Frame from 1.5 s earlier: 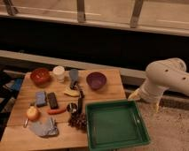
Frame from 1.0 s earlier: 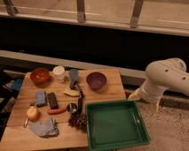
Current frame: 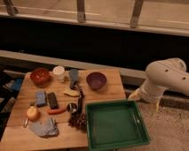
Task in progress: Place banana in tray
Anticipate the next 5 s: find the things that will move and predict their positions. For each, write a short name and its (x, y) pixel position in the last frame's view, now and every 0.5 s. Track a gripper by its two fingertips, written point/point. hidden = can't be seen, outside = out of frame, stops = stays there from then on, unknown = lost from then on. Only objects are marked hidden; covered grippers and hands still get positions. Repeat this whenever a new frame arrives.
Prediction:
robot's right gripper: (131, 100)/(156, 112) (131, 100)/(156, 112) (127, 99)/(151, 109) (104, 92)/(127, 98) (92, 91)/(115, 95) (91, 90)/(115, 94) (80, 84)/(102, 85) (62, 83)/(84, 82) (57, 85)/(79, 83) (52, 86)/(74, 83) (49, 90)/(70, 87)

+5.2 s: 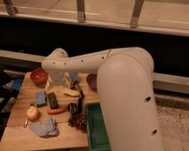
dark wristwatch: (74, 86) (74, 86) (75, 86) (75, 86) (76, 86) (77, 85) (77, 85) (78, 84) stops
black-handled utensil: (80, 103) (80, 103) (80, 103) (80, 103) (80, 103) (80, 103) (81, 102) (82, 102) (85, 100) (85, 99) (86, 98)
robot's right gripper: (49, 91)/(70, 88) (51, 90)/(71, 88) (51, 91)/(71, 89) (53, 93)/(72, 90) (55, 94)/(73, 91) (58, 96)/(76, 92) (59, 96)/(77, 92) (63, 95)/(80, 91) (65, 95)/(82, 91) (68, 96)/(78, 93) (73, 94)/(74, 93)

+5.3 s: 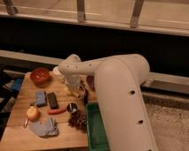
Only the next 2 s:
yellow banana: (75, 92) (87, 95) (100, 104) (106, 120) (107, 121)
robot's right gripper: (75, 92)/(76, 92) (87, 94)/(88, 94) (102, 103)/(106, 103) (103, 117)/(116, 122) (102, 117)/(116, 123)

